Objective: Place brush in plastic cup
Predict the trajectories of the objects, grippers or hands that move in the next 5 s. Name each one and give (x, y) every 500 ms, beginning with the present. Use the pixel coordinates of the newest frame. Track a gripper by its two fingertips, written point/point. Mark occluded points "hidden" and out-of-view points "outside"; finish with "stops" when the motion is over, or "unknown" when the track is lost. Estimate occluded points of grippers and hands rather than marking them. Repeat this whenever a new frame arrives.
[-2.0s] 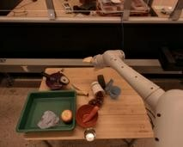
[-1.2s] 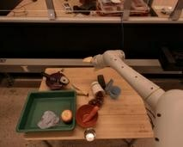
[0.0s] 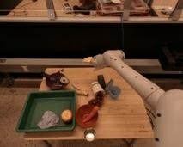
black-handled brush: (56, 78) (56, 78) (56, 78) (56, 78) (56, 78) (56, 78) (56, 78) (56, 78) (56, 78) (56, 75) (56, 68)
robot's right gripper: (94, 69)/(83, 61) (94, 69)/(84, 61) (87, 61)/(74, 59) (82, 59)/(69, 61) (78, 65)/(65, 69) (72, 72)/(60, 79) (69, 75)/(58, 84) (66, 76)/(56, 85) (67, 77)/(58, 83) (64, 79)/(62, 80) (63, 71)/(62, 72)

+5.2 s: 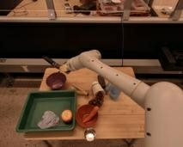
black-handled brush: (57, 65) (75, 70) (94, 76) (100, 78) (107, 80) (111, 83) (115, 85) (115, 84) (114, 84) (116, 85) (116, 86)
robot's right gripper: (64, 68)/(63, 69) (81, 71)/(80, 71) (99, 80)/(97, 80) (111, 87)/(109, 87) (112, 88)/(110, 87) (112, 89)/(110, 88) (118, 91)/(116, 90) (118, 93)/(116, 92) (117, 91)/(115, 90) (119, 92)/(117, 92) (119, 94)/(117, 93)

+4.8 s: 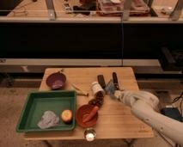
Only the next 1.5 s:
robot's right gripper: (119, 93)/(117, 93) (120, 95)/(115, 94) (123, 96)/(111, 93) (123, 97)/(111, 93)

